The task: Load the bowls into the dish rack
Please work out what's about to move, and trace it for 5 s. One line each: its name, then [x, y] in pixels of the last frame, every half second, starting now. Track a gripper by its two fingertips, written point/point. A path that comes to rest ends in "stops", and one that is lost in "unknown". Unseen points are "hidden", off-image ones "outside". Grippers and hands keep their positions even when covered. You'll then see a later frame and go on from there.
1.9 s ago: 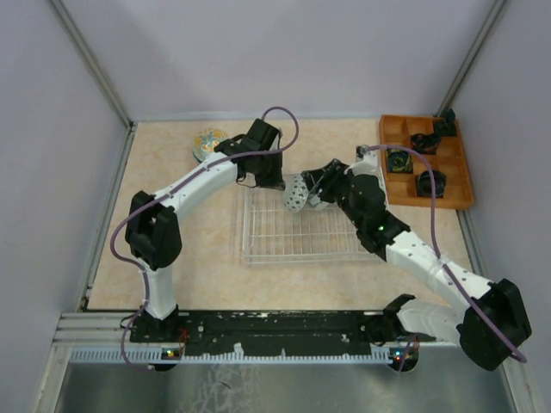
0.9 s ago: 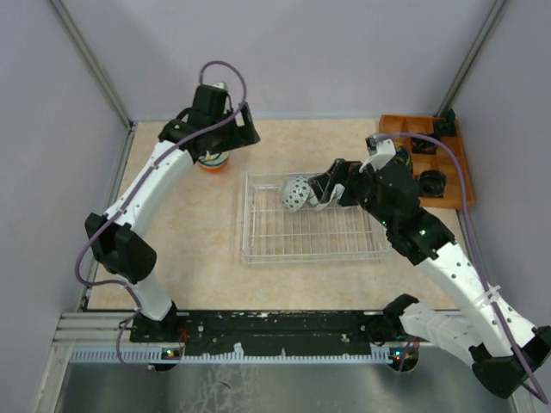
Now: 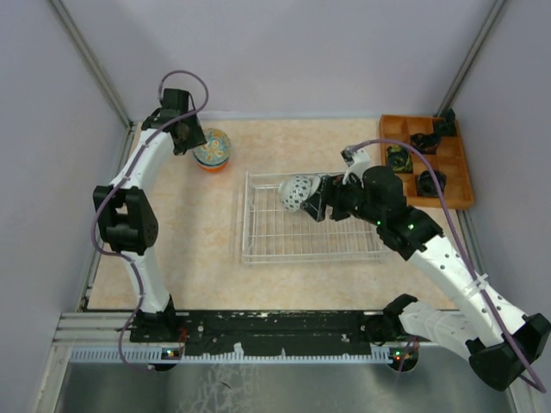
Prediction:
blue and yellow floral bowl: [211, 146] [211, 146] [212, 145] [212, 145] [215, 143] [230, 147] [241, 160] [244, 165] [255, 171] hidden [275, 181]
robot's left gripper: [185, 149]/[200, 143] [189, 149]/[198, 145] [194, 147]/[194, 147] [193, 142]/[193, 142] [198, 139]/[198, 139] [216, 144]/[216, 144] [228, 160]/[228, 160] [232, 162]/[232, 162] [235, 165]/[235, 165] [230, 150]/[239, 148] [227, 147]/[239, 144]
robot's right gripper: [302, 203]/[322, 199] [301, 209]/[320, 204] [298, 211]/[317, 206] [295, 211]/[313, 207] [281, 199]/[297, 194] [228, 193]/[243, 178] [228, 195]/[241, 181] [232, 188]/[241, 178] [237, 191]/[239, 188] [237, 194]/[237, 193] [265, 189]/[265, 188]

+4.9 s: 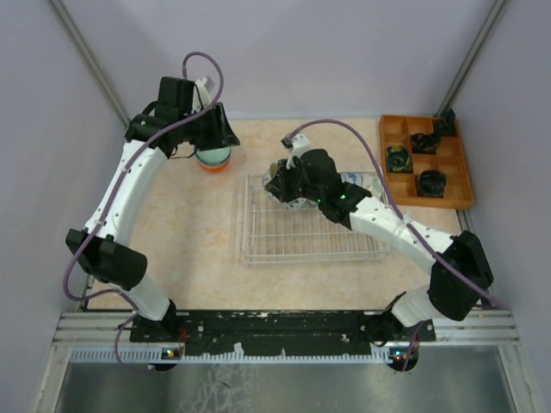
blue and yellow floral bowl: [275, 180] [269, 190] [265, 198] [261, 197] [258, 198] [258, 197] [259, 197] [263, 198] [267, 199] [261, 197] [258, 196]
robot's left gripper: [227, 145]/[239, 142] [226, 154]/[237, 152] [227, 162]/[237, 160] [230, 168]/[240, 166] [231, 169]/[240, 168] [235, 170]/[243, 169] [239, 173]/[248, 172] stops
robot's right gripper: [266, 186]/[267, 186] [254, 188]/[254, 188] [264, 191]/[264, 191] [260, 189]/[260, 189] [257, 191]/[257, 191] [257, 191]/[257, 191] [257, 192]/[258, 192] [262, 192]/[263, 192] [264, 191]/[265, 191] [257, 192]/[257, 192] [256, 189]/[256, 189]

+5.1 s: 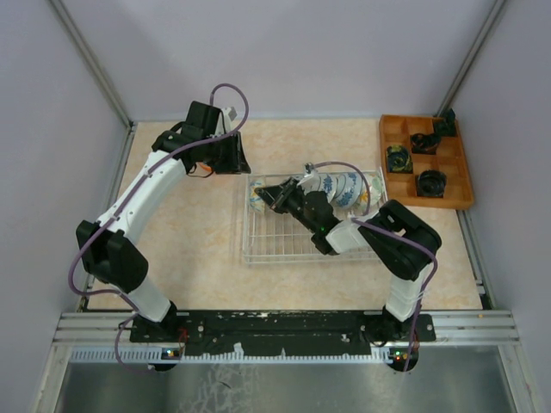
robot's left gripper: [242, 172]/[250, 171] [242, 172]/[250, 171] [242, 172]/[250, 171] [244, 173]/[252, 172] [246, 174]/[254, 173] [251, 175]/[258, 174] [260, 181]/[267, 181] [256, 176]/[269, 176] [237, 190]/[260, 188] [229, 222]/[250, 221] [238, 226]/[250, 225]
robot's right gripper: [256, 190]/[256, 190] [257, 190]/[259, 191] [260, 190]/[264, 192] [265, 191]/[272, 194] [268, 191]/[273, 193] [272, 191]/[275, 192] [276, 192]/[280, 193] [282, 172]/[306, 175] [337, 203]/[366, 206] [378, 208]/[402, 216] [376, 217]/[393, 222]

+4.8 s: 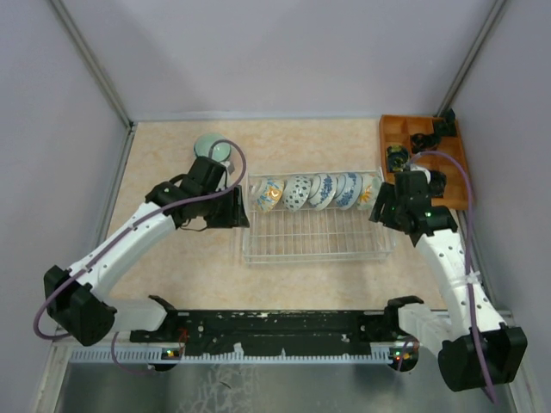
blue and yellow floral bowl: [268, 194] [268, 194] [266, 187] [263, 178] [260, 171] stops
white wire dish rack: [316, 217] [316, 217] [313, 210] [310, 201] [307, 194] stops
white dotted bowl: [296, 193] [296, 193] [294, 186] [291, 177] [288, 170] stops
blue and white patterned bowl: [322, 191] [322, 191] [320, 184] [316, 176] [313, 169] stops
blue and white patterned bowl: [347, 190] [347, 190] [345, 184] [341, 175] [337, 169] [337, 169] [337, 169] [337, 169] hidden hidden hidden
cream bowl with yellow flower: [368, 191] [368, 191] [366, 184] [362, 176] [358, 169] [358, 169] hidden hidden hidden hidden hidden
robot's left gripper: [233, 226]/[249, 225] [246, 226]/[248, 226] [247, 225]/[247, 225] [243, 206]/[243, 206] [241, 200]/[244, 199] [227, 179]/[239, 177] [183, 130]/[195, 123] [185, 148]/[202, 140] [191, 161]/[206, 155] [197, 159]/[204, 157] [198, 159]/[203, 157]
robot's right gripper: [375, 215]/[396, 221] [387, 220]/[391, 221] [387, 220]/[389, 221] [377, 204]/[379, 204] [367, 193]/[376, 196] [355, 181]/[375, 186] [293, 159]/[313, 158] [291, 175]/[311, 173] [290, 184]/[309, 182] stops

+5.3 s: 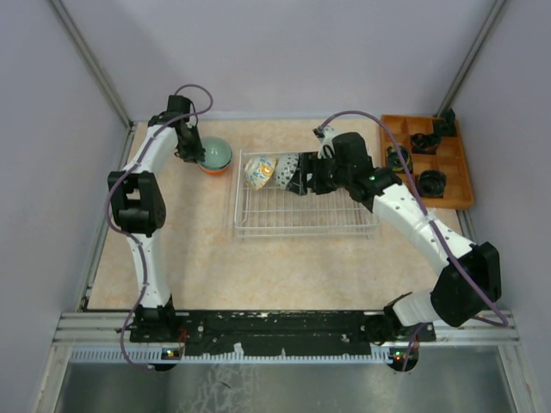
pale green bowl: [214, 154] [211, 171] [205, 202] [202, 219] [202, 224] stops
green leaf-patterned bowl: [214, 157] [211, 174] [205, 204] [203, 221] [202, 226] stops
orange bowl: [214, 160] [212, 177] [206, 208] [203, 225] [202, 230] stops
robot's left gripper: [198, 162]/[203, 161] [195, 180]/[200, 178] [188, 212]/[193, 210] [184, 233]/[190, 232] [183, 235]/[197, 229] [180, 209]/[198, 202] [178, 195]/[200, 186] [173, 179]/[198, 170] [166, 172]/[191, 163] [160, 168]/[185, 160] [156, 163]/[181, 156]
robot's right gripper: [287, 187]/[306, 184] [285, 188]/[303, 185] [282, 190]/[300, 187] [278, 199]/[296, 194] [280, 201]/[299, 196] [279, 205]/[298, 200] [275, 210]/[296, 203] [254, 224]/[272, 215] [236, 234]/[252, 225] [216, 247]/[228, 238] [194, 243]/[203, 233]

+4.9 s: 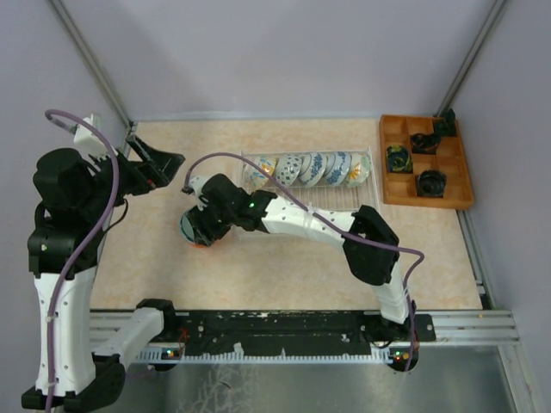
pale green bowl: [201, 224] [201, 224] [201, 224] [201, 223] [199, 221] [198, 215] [218, 196] [300, 184] [338, 195] [345, 203] [350, 205]
robot's left gripper: [156, 164]/[182, 156] [150, 162]/[176, 155] [150, 162]/[176, 155] [149, 162]/[175, 154] [140, 160]/[167, 153] [139, 160]/[165, 152] [146, 156]/[171, 149] [222, 172]/[243, 167] [266, 189]/[291, 190] [282, 193]/[308, 195] [305, 196]/[326, 199]
robot's right gripper: [195, 243]/[205, 234] [188, 243]/[196, 234] [189, 240]/[193, 236] [188, 236]/[188, 235] [184, 231]/[184, 231] [180, 227]/[180, 227] [208, 199]/[209, 199] [315, 168]/[315, 168] [346, 185]/[347, 186] [352, 193]/[352, 193] [357, 195]/[357, 195]

